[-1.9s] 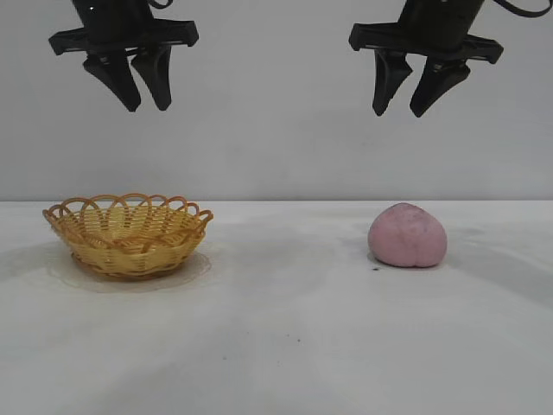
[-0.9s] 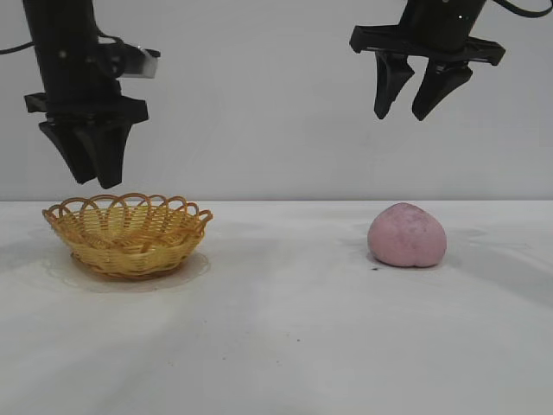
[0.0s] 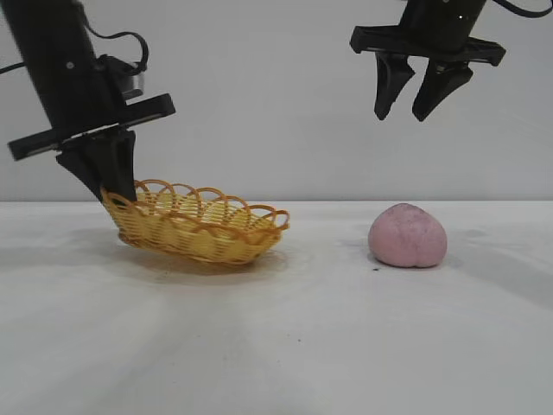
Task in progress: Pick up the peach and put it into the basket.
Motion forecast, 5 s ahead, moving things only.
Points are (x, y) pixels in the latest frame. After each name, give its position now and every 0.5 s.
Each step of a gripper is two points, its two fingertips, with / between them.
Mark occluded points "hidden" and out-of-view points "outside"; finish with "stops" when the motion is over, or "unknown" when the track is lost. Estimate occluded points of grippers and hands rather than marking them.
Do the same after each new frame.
yellow wicker basket: (195, 225) (225, 229) (233, 246) (230, 251) stops
left gripper: (116, 214)/(131, 211) (126, 240)/(143, 227) (131, 256)/(152, 242) (112, 271)/(164, 237) (100, 214)/(149, 193) (49, 206)/(93, 203) outside outside outside outside outside
right gripper: (380, 119)/(420, 120) (382, 121)/(422, 123) (382, 121)/(422, 123) (382, 121)/(422, 123) (382, 121)/(422, 123) (382, 121)/(422, 123) (380, 121)/(421, 123) (382, 122)/(422, 124) (380, 125)/(421, 127) (382, 130)/(424, 132) (394, 178)/(426, 179)

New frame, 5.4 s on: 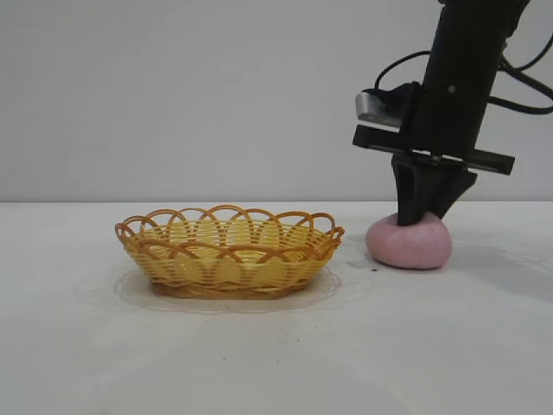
pink peach: (409, 240) (297, 160) (239, 229) (235, 234) stops
right gripper: (405, 226)/(429, 225) (293, 142)/(313, 137) (233, 220)/(254, 213) (281, 193)/(316, 196) (419, 166)/(456, 169) (503, 94)/(539, 97) outside outside outside outside outside

